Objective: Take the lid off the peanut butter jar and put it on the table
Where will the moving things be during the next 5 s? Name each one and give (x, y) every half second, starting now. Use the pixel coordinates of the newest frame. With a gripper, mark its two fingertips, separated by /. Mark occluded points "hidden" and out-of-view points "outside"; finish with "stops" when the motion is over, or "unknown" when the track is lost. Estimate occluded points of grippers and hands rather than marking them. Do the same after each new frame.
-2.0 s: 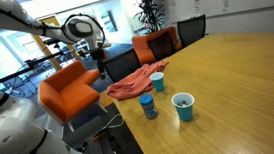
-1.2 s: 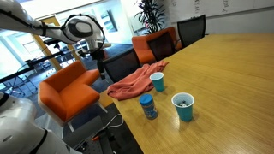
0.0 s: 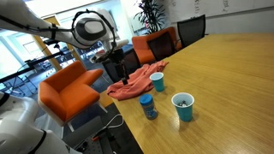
gripper: (127, 84)/(128, 79) (131, 93)/(135, 86) (133, 91)/(136, 84) (140, 92)/(140, 83) (142, 97)/(141, 88) (145, 101)/(143, 91) (146, 103)/(143, 93) (147, 104)/(143, 94) (148, 103)/(144, 94) stops

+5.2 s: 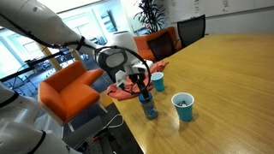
blue jar lid: (146, 97) (144, 92) (146, 92) (152, 108) (163, 140) (170, 151) (185, 150) (200, 152) hidden hidden (210, 152)
gripper: (148, 101)/(144, 94) (147, 95)/(143, 89) (147, 95)/(145, 86) (150, 115)/(154, 100) outside/(169, 135) outside/(179, 145) outside/(191, 140) outside/(202, 138) outside/(211, 149) outside/(216, 142) (196, 148)/(201, 125)

